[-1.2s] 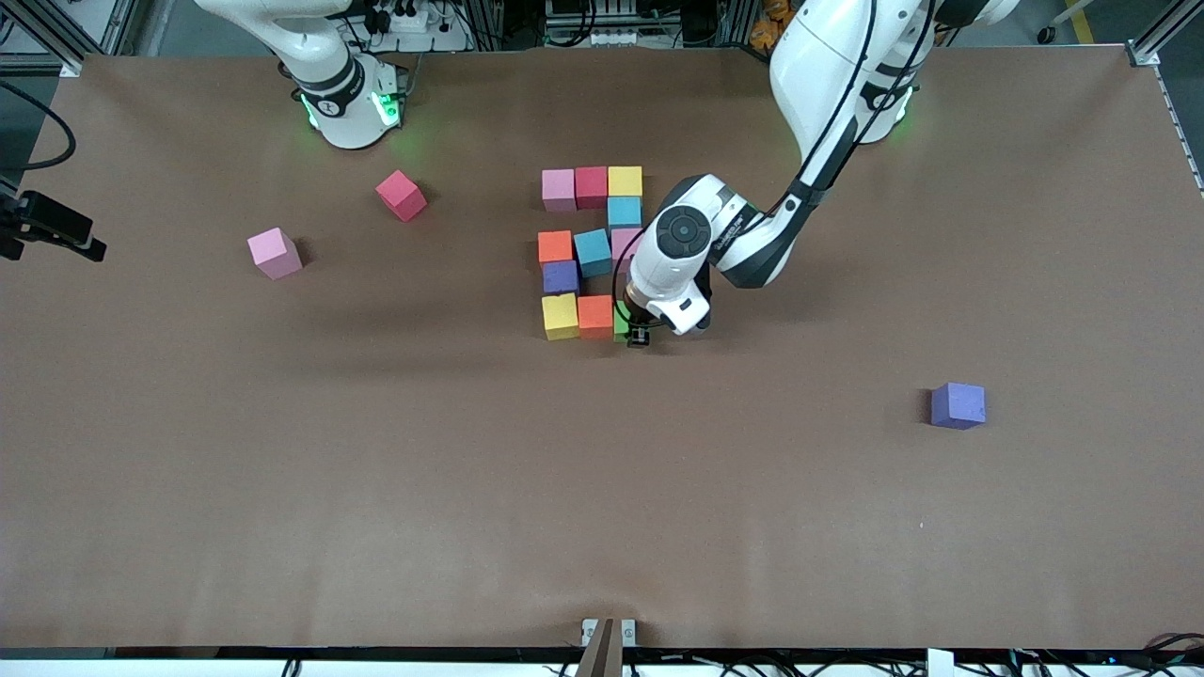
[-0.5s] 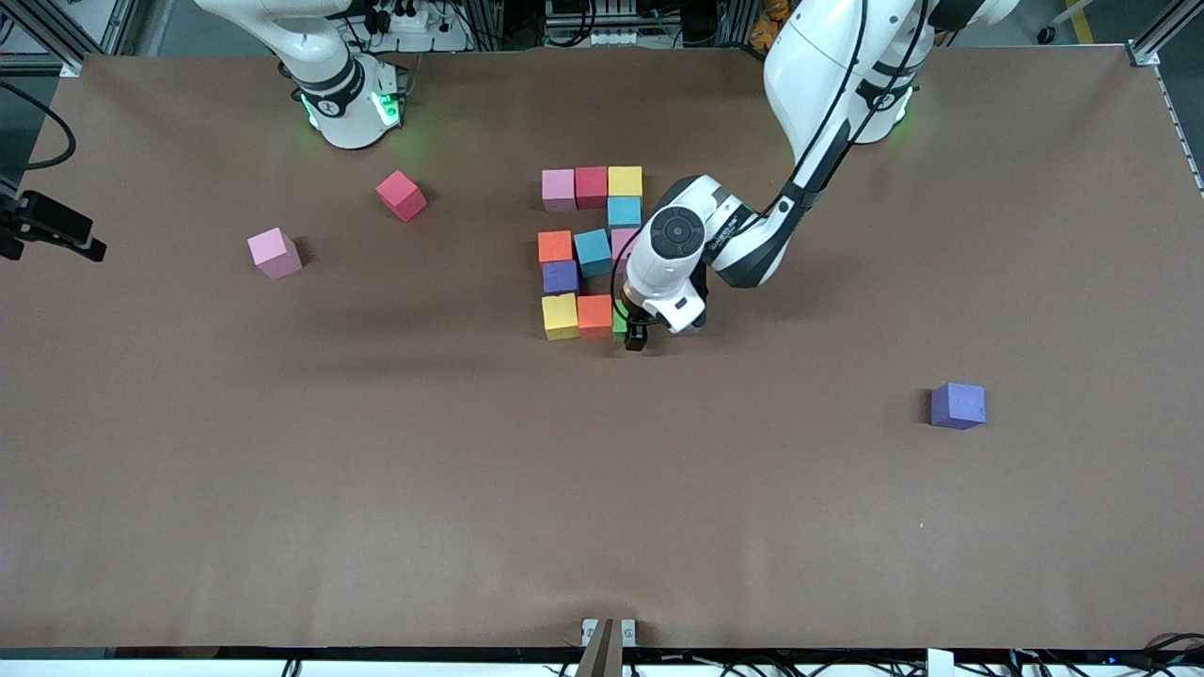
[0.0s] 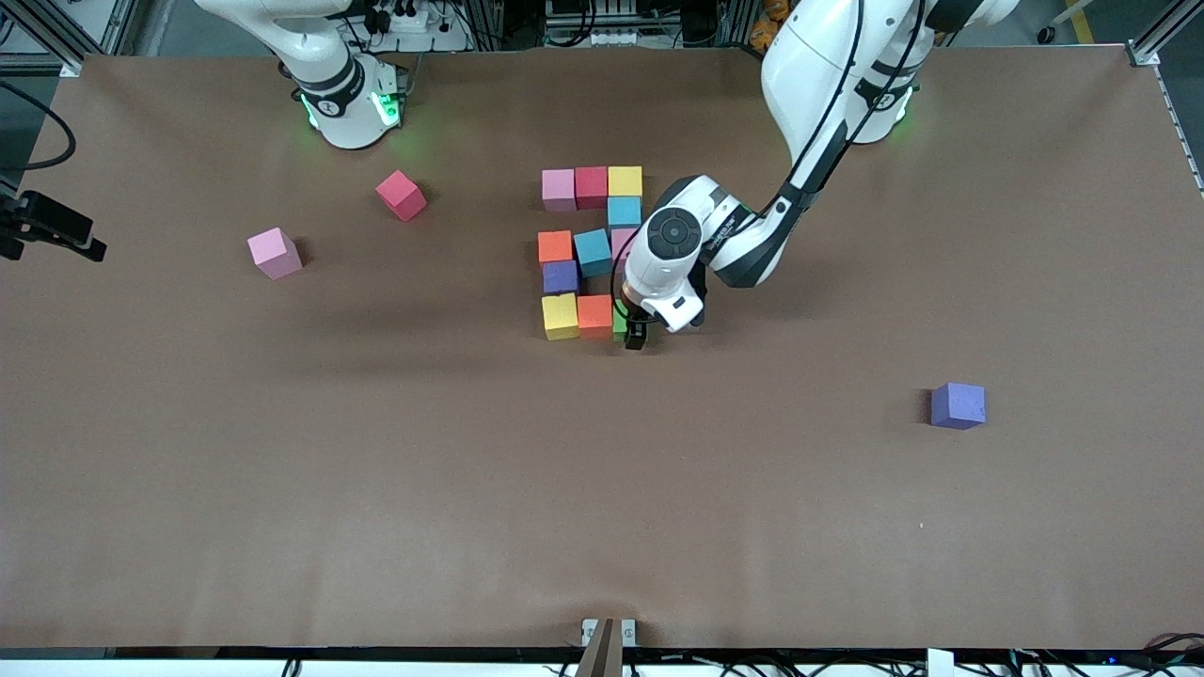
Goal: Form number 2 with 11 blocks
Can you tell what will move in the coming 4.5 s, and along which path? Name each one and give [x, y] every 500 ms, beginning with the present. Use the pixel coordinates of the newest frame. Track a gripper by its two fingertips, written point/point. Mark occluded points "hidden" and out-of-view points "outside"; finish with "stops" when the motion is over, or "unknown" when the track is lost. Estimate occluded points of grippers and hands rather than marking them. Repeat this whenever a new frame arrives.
robot's left gripper: [629, 339]/[631, 295] [629, 340]/[631, 295] [629, 341]/[631, 296] [636, 344]/[639, 296] [682, 363]/[693, 313] [800, 359]/[828, 310] [917, 308]/[965, 272] [1012, 240]/[1083, 223] [1043, 209]/[1125, 196] [1025, 230]/[1105, 218]
robot's right gripper: [25, 253]/[102, 255] [25, 253]/[102, 255] [26, 253]/[102, 255] [26, 253]/[102, 255] [26, 253]/[102, 255] [26, 253]/[102, 255] [20, 245]/[97, 247] [11, 231]/[90, 232] [38, 234]/[118, 231] [25, 230]/[105, 228]

